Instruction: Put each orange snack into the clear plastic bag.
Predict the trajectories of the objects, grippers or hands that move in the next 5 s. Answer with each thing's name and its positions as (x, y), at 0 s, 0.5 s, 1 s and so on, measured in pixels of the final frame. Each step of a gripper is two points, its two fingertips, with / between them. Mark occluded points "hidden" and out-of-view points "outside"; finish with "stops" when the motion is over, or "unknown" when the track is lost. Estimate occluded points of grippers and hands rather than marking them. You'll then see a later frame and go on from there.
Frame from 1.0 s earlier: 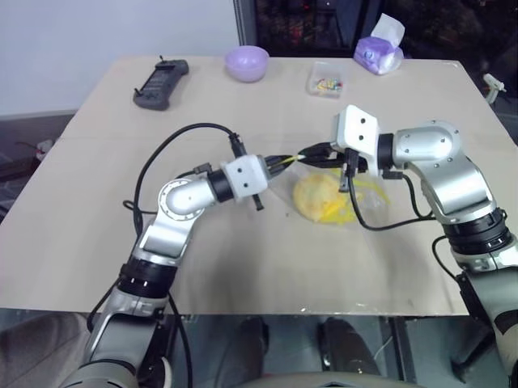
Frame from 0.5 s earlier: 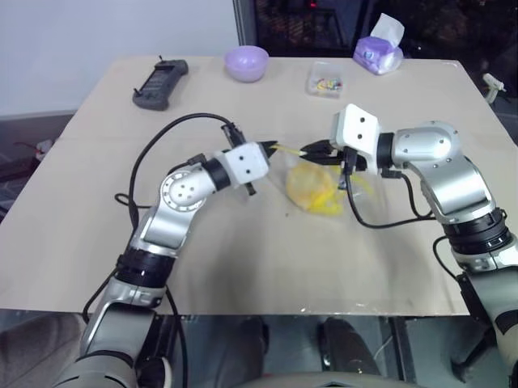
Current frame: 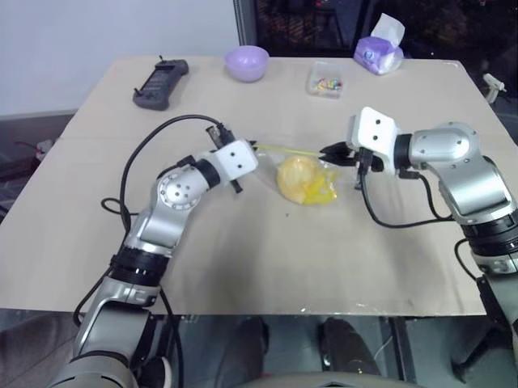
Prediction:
clear plastic bag with yellow zipper: (303, 171) (306, 154) (310, 133) (311, 184) (315, 170) (320, 156) (343, 129) (341, 188) (324, 198) (319, 195) (320, 188)
round orange snack bun: (300, 179) (309, 166) (316, 149) (312, 183) (307, 172) (302, 161) (325, 135) (344, 195) (328, 194) (327, 191) (326, 188)
left gripper: (257, 141)/(258, 147) (245, 115)/(246, 119) (240, 83)/(242, 86) (241, 133)/(243, 136) (241, 128)/(243, 131) (241, 123)/(243, 125) (241, 120)/(243, 123) (243, 127)/(245, 129) (251, 136)/(253, 138) (260, 164)/(264, 171) (256, 171)/(268, 194)
right gripper: (320, 151)/(318, 158) (336, 128)/(334, 135) (342, 99)/(339, 106) (342, 207)/(340, 211) (337, 184)/(335, 188) (332, 160)/(331, 165) (343, 140)/(341, 145) (330, 178)/(327, 184) (327, 196)/(326, 202) (330, 196)/(329, 201) (330, 185)/(329, 191)

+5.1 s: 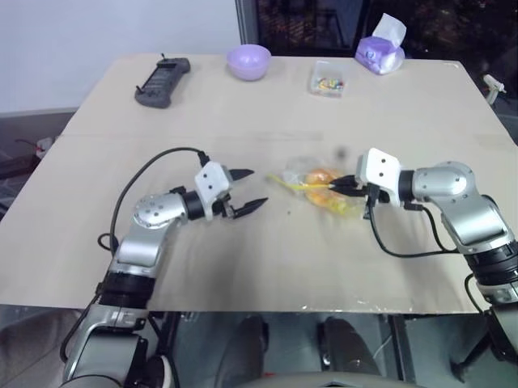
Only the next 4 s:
clear plastic bag with yellow zipper: (321, 187) (319, 188) (316, 190) (315, 191) (315, 192) (315, 194) (312, 192) (311, 192) (312, 183)
round orange snack bun: (325, 188) (325, 188) (325, 188) (322, 189) (319, 190) (316, 192) (309, 188) stops
left gripper: (254, 171)/(269, 198) (267, 169)/(275, 201) (279, 168)/(283, 202) (279, 171)/(280, 197) (280, 175)/(278, 191) (281, 179)/(275, 185) (276, 167)/(271, 175) (274, 168)/(270, 175) (274, 158)/(271, 165)
right gripper: (329, 183)/(329, 188) (328, 185)/(328, 190) (327, 188)/(326, 193) (326, 188)/(325, 194) (325, 188)/(325, 194) (325, 188)/(324, 195) (333, 175)/(329, 207) (343, 185)/(337, 209) (342, 179)/(340, 183)

